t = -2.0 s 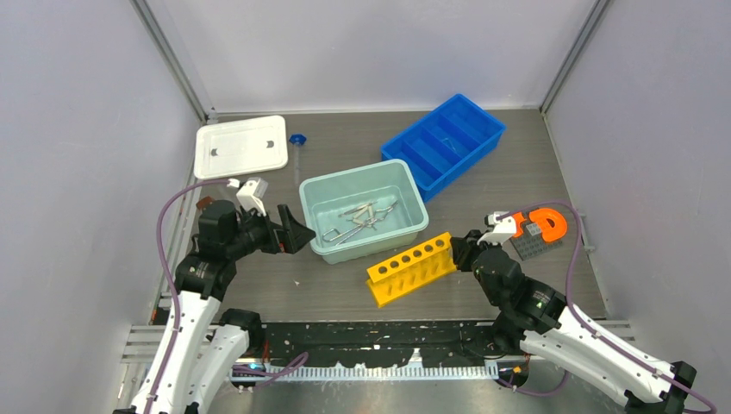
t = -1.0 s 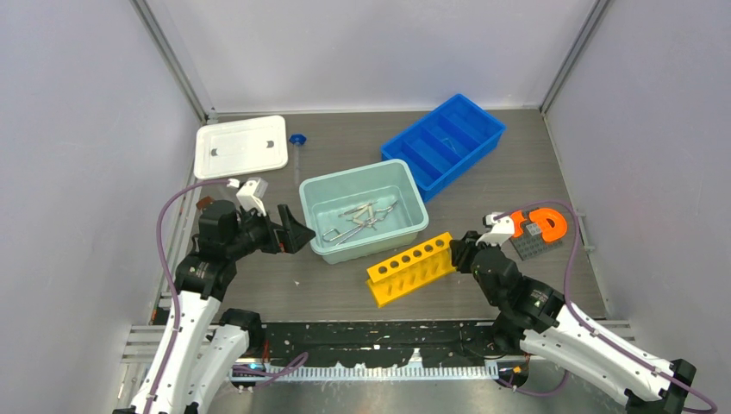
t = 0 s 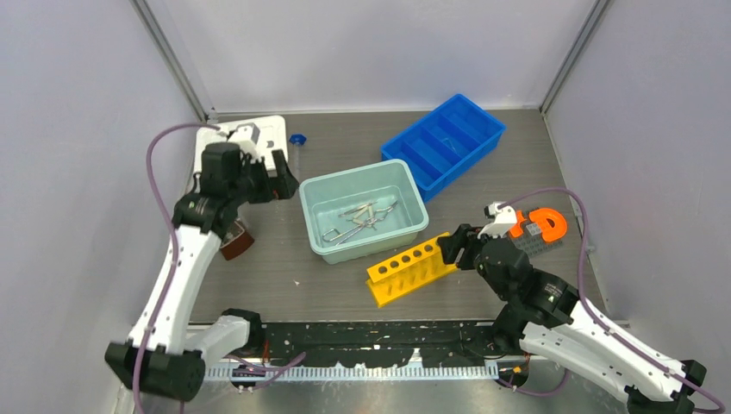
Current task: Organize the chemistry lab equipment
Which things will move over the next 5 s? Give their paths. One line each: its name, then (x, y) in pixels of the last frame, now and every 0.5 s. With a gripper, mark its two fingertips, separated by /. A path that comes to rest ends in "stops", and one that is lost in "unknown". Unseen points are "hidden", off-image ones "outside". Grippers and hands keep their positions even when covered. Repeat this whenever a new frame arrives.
clear glass test tube: (230, 202) (230, 202) (230, 202) (230, 202) (230, 202) (231, 202) (238, 206) (241, 198) (243, 182) (300, 177) (350, 218)
robot's left gripper: (264, 187)/(297, 183) (242, 176)/(267, 167) (205, 188)/(226, 173) (217, 199)/(231, 190) (219, 205)/(232, 196) (226, 209)/(237, 202) (236, 203)/(241, 199) (237, 195)/(241, 191) (234, 172)/(239, 169) (298, 168)/(303, 167) (352, 213)/(355, 216)
robot's right gripper: (439, 239)/(459, 238) (442, 239)/(470, 241) (445, 242)/(473, 243) (448, 241)/(477, 241) (449, 240)/(479, 240) (450, 239)/(480, 239) (451, 238)/(482, 238) (450, 238)/(481, 237) (444, 232)/(475, 233) (429, 212)/(458, 212) (373, 199)/(392, 200)

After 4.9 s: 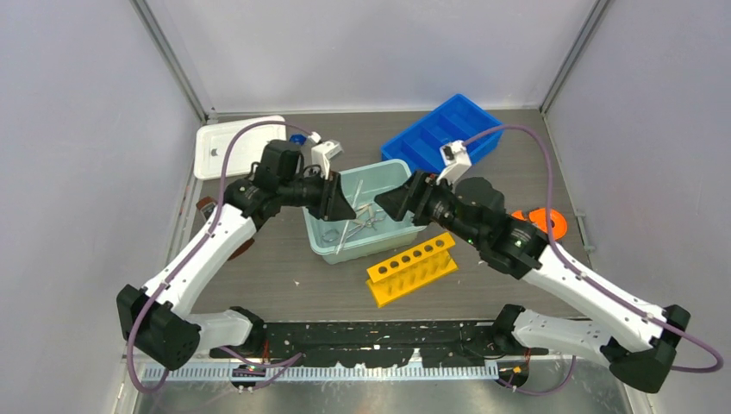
clear glass test tube: (349, 216) (350, 230) (350, 235) (349, 237) (388, 223) (451, 218) (461, 232) (456, 232) (449, 231) stops
robot's left gripper: (350, 211)/(354, 213) (352, 224)/(356, 227) (354, 228)/(357, 231) (352, 228)/(356, 232) (342, 226)/(360, 242) (325, 221)/(348, 240) stops
robot's right gripper: (377, 197)/(398, 198) (363, 195)/(375, 197) (355, 197)/(366, 200) (355, 198)/(360, 199) (389, 181)/(395, 181) (460, 189)/(467, 187) (460, 201)/(468, 198) (449, 201)/(456, 199) (444, 201)/(452, 198) (447, 203)/(455, 201) (447, 207)/(454, 205)

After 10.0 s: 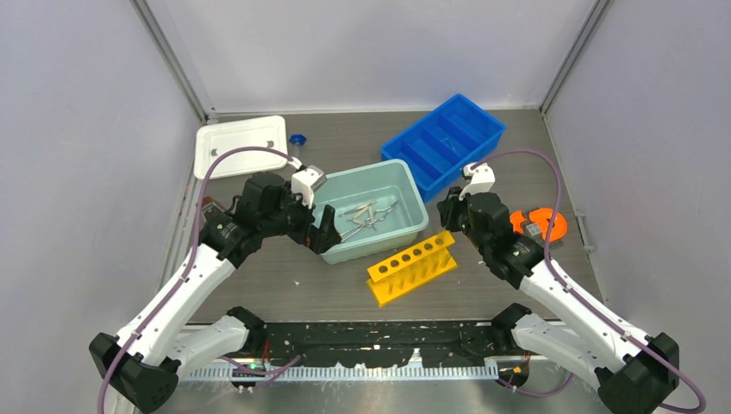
robot's left gripper: (315, 220)/(341, 238) (315, 220)/(341, 238) (315, 220)/(341, 238) (315, 219)/(340, 238) (314, 219)/(340, 238) (315, 220)/(341, 238) (315, 220)/(341, 238) (302, 211)/(333, 225) (272, 161)/(304, 161) (287, 156)/(305, 154) (295, 157)/(308, 157)
robot's right gripper: (441, 204)/(447, 203) (438, 203)/(444, 202) (435, 202)/(456, 200) (436, 218)/(454, 217) (441, 213)/(448, 213) (439, 209)/(446, 207) (439, 211)/(445, 208) (434, 202)/(464, 198) (446, 199)/(481, 202) (444, 203)/(474, 206) (446, 210)/(475, 212)

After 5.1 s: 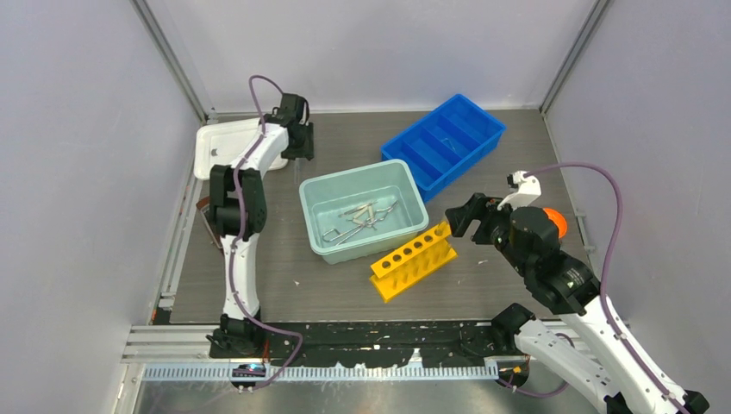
graduated cylinder with blue base: (297, 159) (298, 159) (303, 159) (304, 135) (310, 132) (343, 178) (344, 189) (345, 194) (346, 194) (347, 199) (370, 194)
robot's left gripper: (295, 158)/(308, 157) (295, 164)/(306, 164) (299, 166)/(305, 166) (300, 139)/(307, 139) (309, 140)/(315, 140) (342, 186)/(346, 188) (343, 199)/(347, 203) (345, 204)/(349, 208) (346, 207)/(349, 211) (344, 208)/(349, 215) (336, 203)/(352, 221)
robot's right gripper: (448, 210)/(477, 212) (451, 211)/(481, 213) (450, 210)/(480, 212) (446, 207)/(476, 209) (429, 198)/(456, 197) (403, 164)/(426, 167) (367, 164)/(383, 170) (360, 164)/(373, 168) (354, 167)/(367, 170) (355, 168)/(365, 172) (379, 164)/(393, 166)

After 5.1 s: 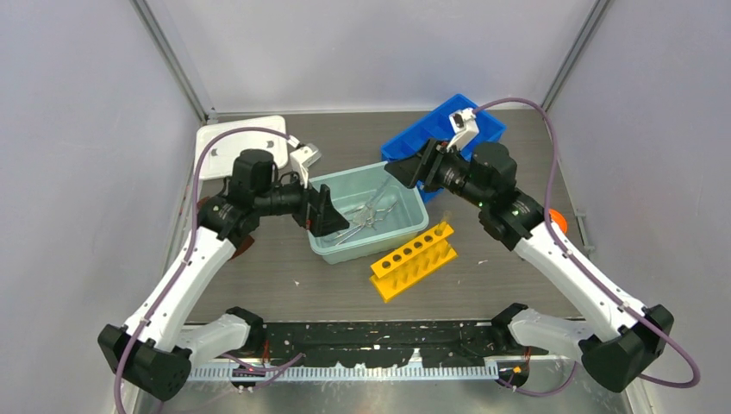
graduated cylinder with blue base: (377, 192) (421, 203) (436, 214) (440, 224) (442, 223) (443, 222) (442, 226) (441, 227) (444, 234) (445, 244) (440, 245)
robot's left gripper: (330, 205)/(349, 223) (307, 203)/(333, 221) (304, 203)/(331, 220) (304, 203)/(332, 219) (304, 203)/(332, 220) (305, 204)/(332, 221) (306, 204)/(333, 221) (306, 204)/(333, 221) (302, 202)/(330, 218) (296, 200)/(326, 214) (268, 172)/(301, 176)
robot's right gripper: (388, 166)/(403, 166) (418, 182)/(438, 174) (433, 202)/(453, 189) (438, 221)/(457, 208) (438, 219)/(458, 207) (441, 217)/(462, 206) (439, 222)/(460, 214) (438, 223)/(458, 218) (437, 223)/(459, 218) (439, 217)/(469, 212) (430, 218)/(460, 215)

